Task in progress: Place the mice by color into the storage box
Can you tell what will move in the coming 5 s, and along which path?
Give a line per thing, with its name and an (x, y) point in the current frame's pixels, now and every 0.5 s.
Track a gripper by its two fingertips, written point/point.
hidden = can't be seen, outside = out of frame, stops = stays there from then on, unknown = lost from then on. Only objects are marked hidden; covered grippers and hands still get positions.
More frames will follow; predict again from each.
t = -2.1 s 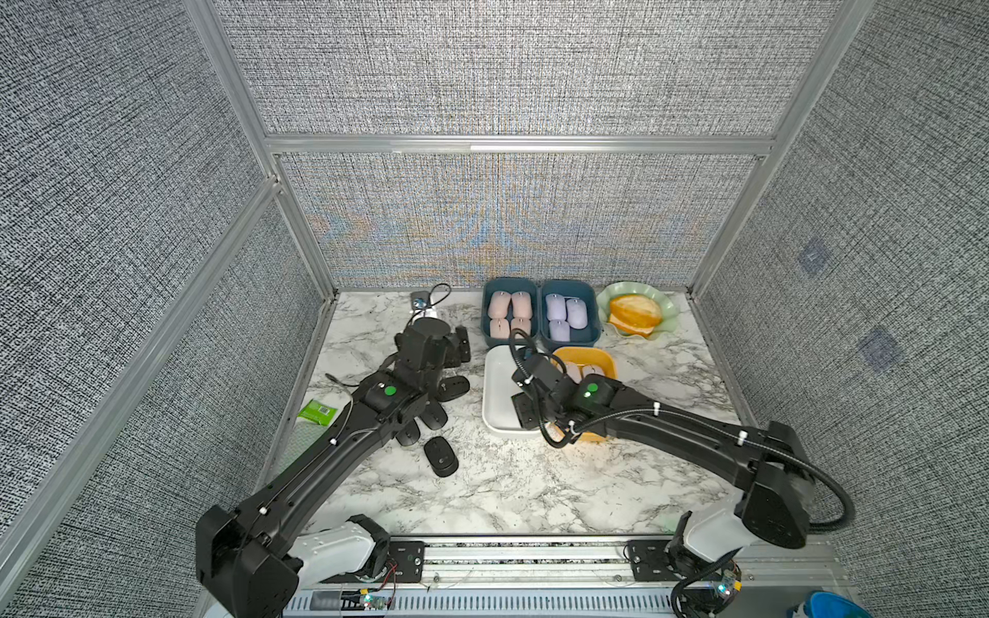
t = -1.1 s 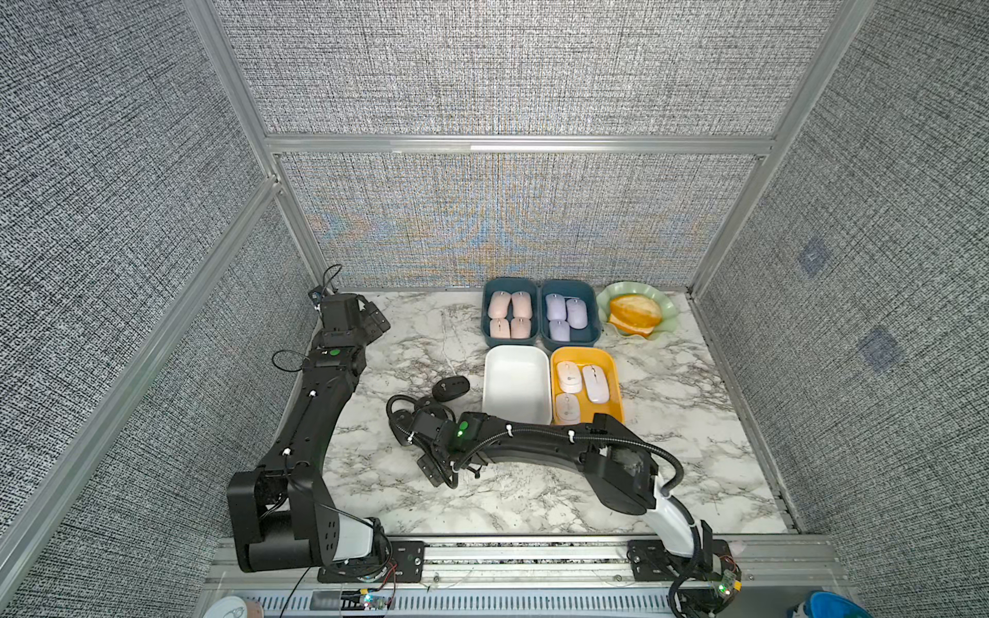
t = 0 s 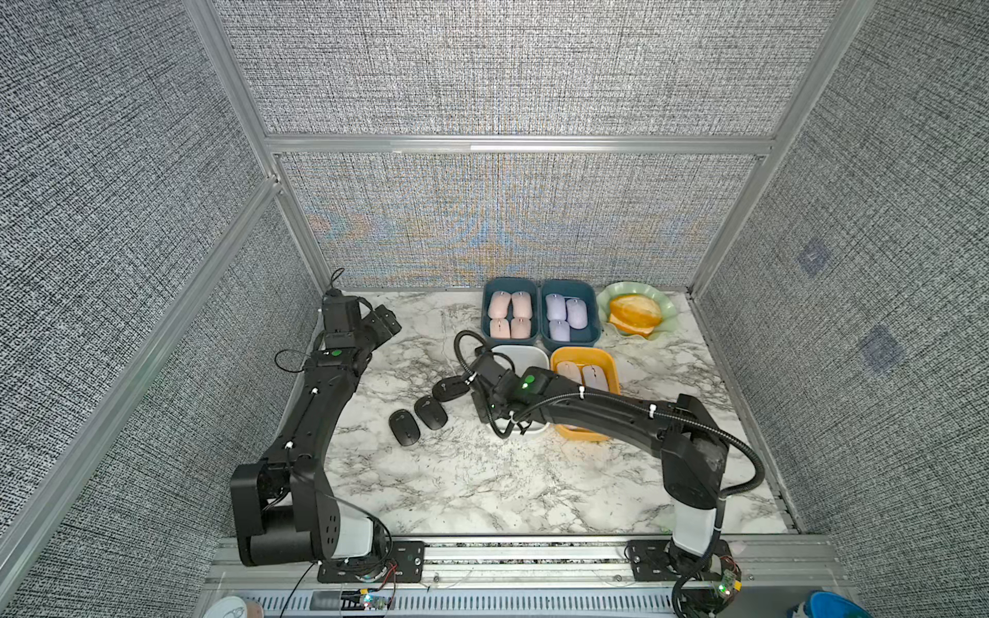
robot's left gripper: (365, 335)/(393, 314) (427, 341)/(445, 325) (428, 338)/(445, 323) (428, 337)/(445, 322) (398, 329)/(418, 313) (363, 336)/(383, 317) (367, 338)/(386, 318) (372, 340)/(391, 321) stops
robot's right gripper: (480, 403)/(502, 394) (497, 379)/(518, 378) (493, 377)/(514, 379) (492, 374)/(516, 375) (467, 384)/(493, 378) (419, 410)/(443, 397) (430, 398)/(455, 388) (435, 374)/(459, 365) (433, 393)/(454, 380) (439, 397)/(460, 381) (447, 393)/(481, 373)

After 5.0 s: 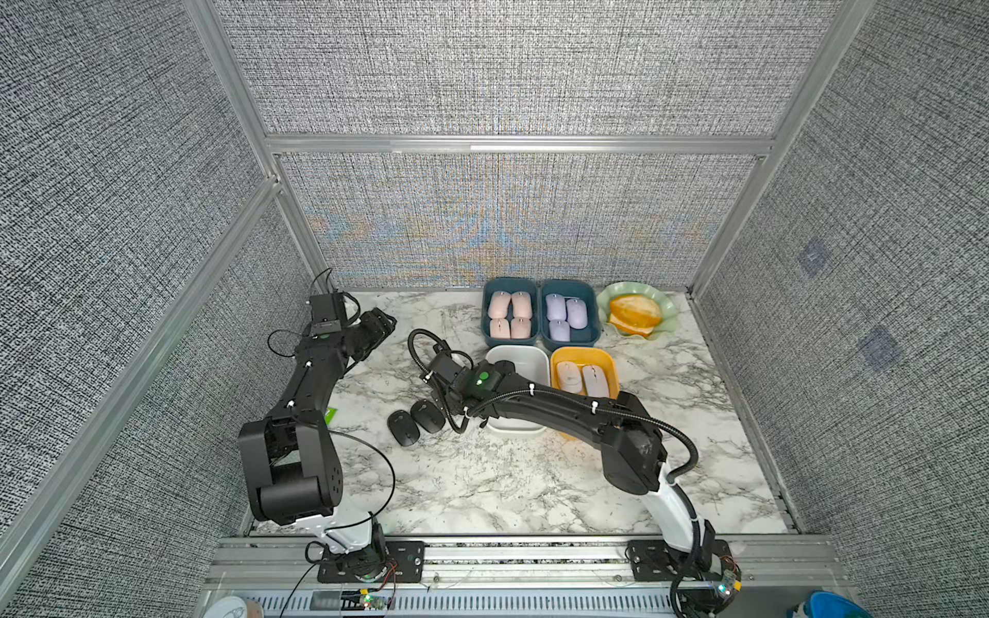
black mouse: hidden hidden (447, 399) (447, 395) (447, 392) (452, 394) (458, 397) (460, 390) hidden (536, 377) (537, 377)
robot's left gripper: (377, 339)/(395, 320) (380, 340)/(397, 322) (405, 343)/(419, 326) (406, 343)/(420, 326) (406, 342)/(420, 325) (406, 341)/(420, 324) (406, 341)/(420, 324) (406, 342)/(420, 325) (428, 340)/(443, 325) (447, 343)/(463, 330) (448, 345)/(463, 332)
robot's right gripper: (447, 393)/(481, 372) (447, 398)/(478, 381) (444, 405)/(475, 396) (445, 406)/(475, 402) (438, 388)/(468, 384) (451, 393)/(480, 383) (451, 396)/(477, 385) (448, 389)/(468, 382) (506, 368)/(528, 362) (527, 375)/(548, 369) (528, 376)/(550, 370)

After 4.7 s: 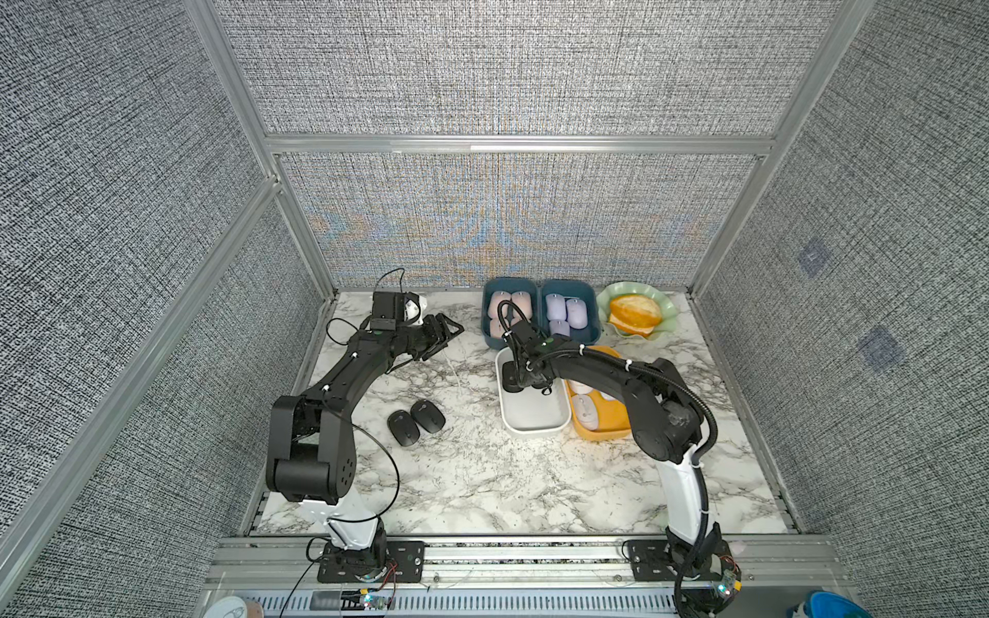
white tray: (532, 389) (532, 389) (532, 389) (526, 389) (519, 389) (514, 387) stops
yellow tray: (601, 392) (601, 392) (601, 392) (596, 394) (589, 396) (584, 396) stops
white mouse: hidden hidden (609, 383) (604, 385) (598, 386) (593, 386) stops
white mouse: (586, 411) (586, 411) (586, 411) (579, 413) hidden hidden hidden (559, 413) stops
robot's left gripper: (447, 343)/(463, 329) (448, 346)/(463, 332) (447, 345)/(463, 332) (450, 346)/(466, 332) (450, 346)/(466, 332) (439, 337)/(458, 325) (378, 337)/(395, 319) stops
robot's right gripper: (527, 374)/(547, 368) (527, 376)/(550, 369) (551, 369)/(573, 366) (570, 392)/(589, 390) (554, 394)/(573, 392) (541, 376)/(562, 372) (442, 413)/(465, 397) (413, 419)/(437, 400) (416, 421)/(437, 404) (416, 423)/(433, 408) (419, 431)/(437, 414)

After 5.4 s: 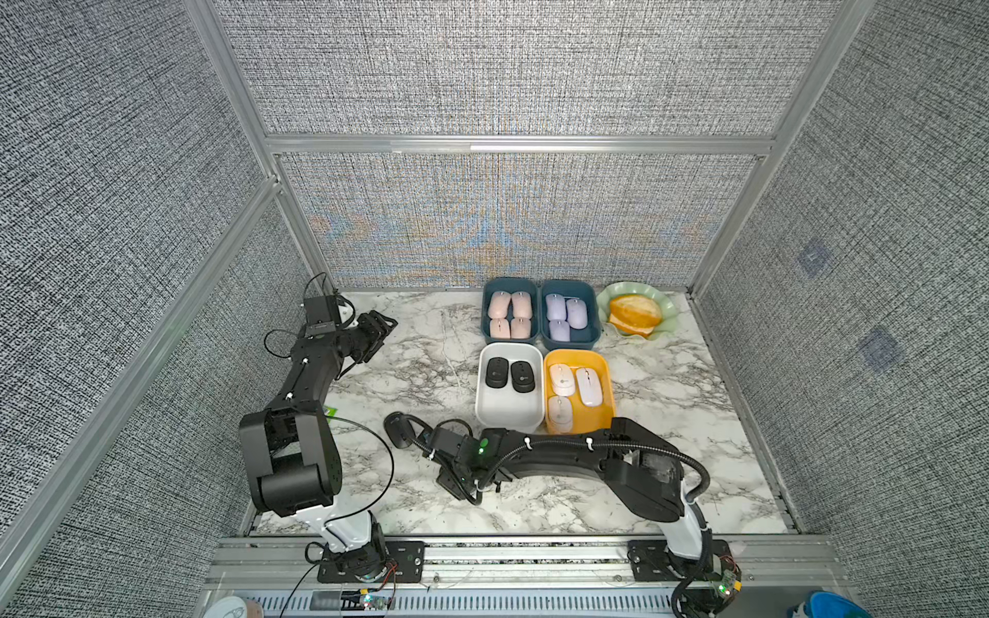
robot's left gripper: (383, 341)/(397, 322) (391, 341)/(405, 323) (397, 340)/(411, 322) (396, 339)/(411, 322) (394, 339)/(409, 322) (393, 339)/(408, 321) (402, 342)/(417, 325) (414, 346)/(429, 330) stops
robot's right gripper: (448, 481)/(462, 461) (466, 496)/(486, 469) (488, 490)/(510, 463) (469, 465)/(493, 441) (447, 454)/(473, 432) (475, 471)/(499, 448) (482, 474)/(508, 455) (483, 471)/(504, 458) (494, 419)/(517, 409) (491, 406)/(512, 402) (484, 409)/(507, 408)

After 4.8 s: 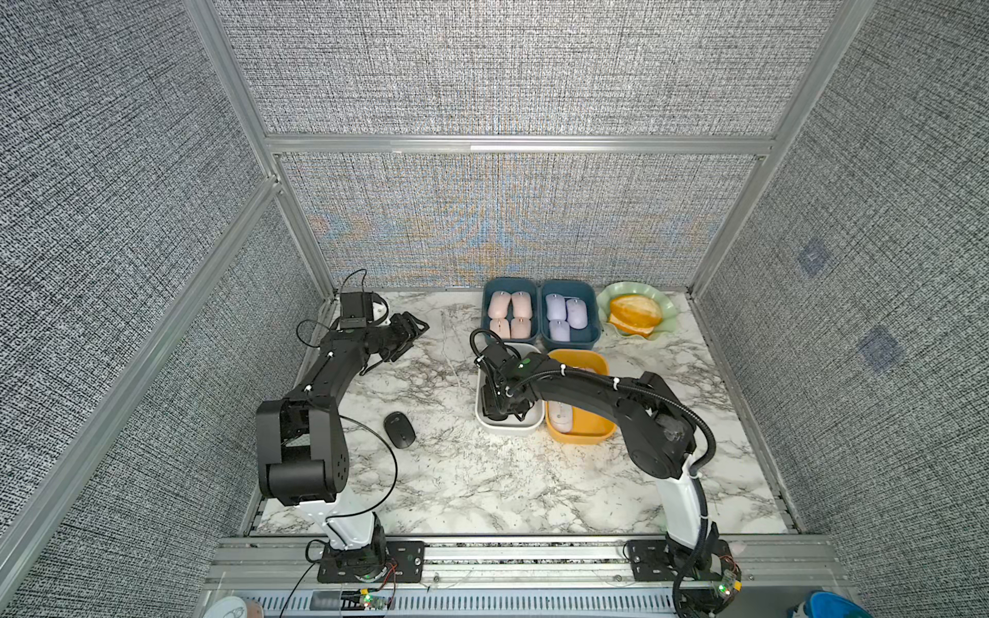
black mouse: (399, 430) (399, 430) (399, 430) (399, 430) (399, 430) (399, 430) (408, 423) (411, 408) (414, 412) (418, 417) (421, 422)
robot's left gripper: (413, 343)/(428, 326) (413, 343)/(428, 327) (412, 343)/(427, 327) (380, 336)/(401, 321) (383, 418)/(404, 400) (394, 446)/(413, 426) (410, 436)/(427, 416) (418, 378)/(437, 362) (400, 389)/(423, 376) (408, 411)/(431, 397) (411, 422)/(434, 412)
robot's right gripper: (486, 409)/(507, 407) (481, 408)/(505, 408) (482, 397)/(506, 396) (510, 372)/(540, 362) (535, 379)/(564, 369) (543, 386)/(574, 378) (546, 387)/(577, 380) stops

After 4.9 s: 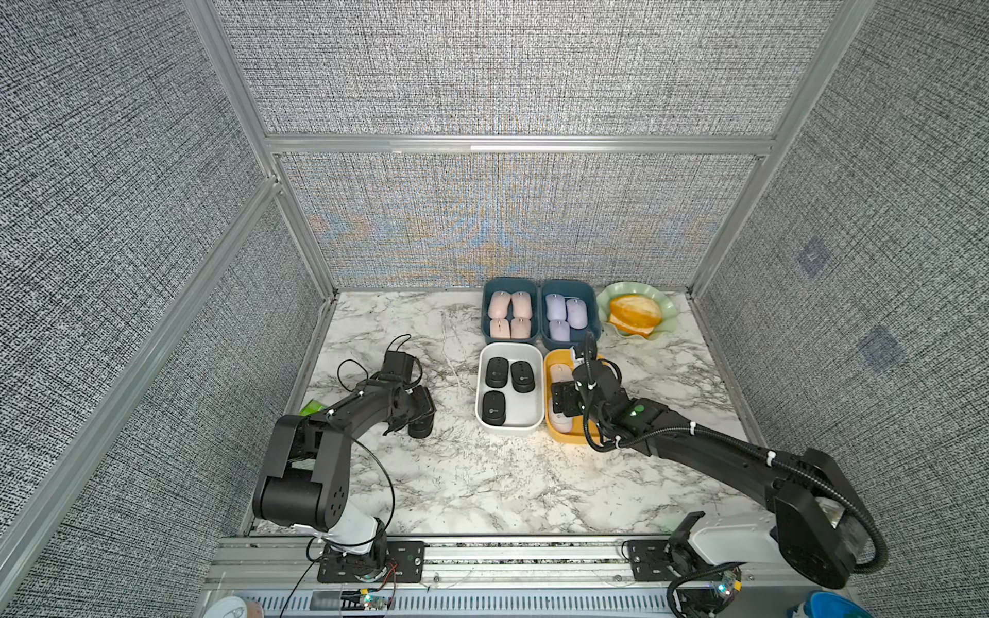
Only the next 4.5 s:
black mouse: (420, 420) (423, 431) (420, 438) (419, 440) hidden (524, 408) stops
robot's left gripper: (410, 421)/(432, 409) (411, 426)/(437, 418) (408, 446)/(433, 438) (425, 427)/(448, 420) (510, 406)/(533, 405) (515, 409)/(538, 408) (516, 412)/(538, 411) (513, 414)/(536, 414) (511, 411)/(539, 411) (495, 359)/(525, 359)
robot's right gripper: (551, 387)/(585, 382) (550, 388)/(584, 383) (549, 389)/(582, 384) (549, 389)/(582, 384) (571, 382)/(607, 382) (573, 381)/(608, 382) (572, 381)/(607, 382) (571, 382)/(606, 383) (571, 382)/(606, 382) (589, 365)/(618, 369)

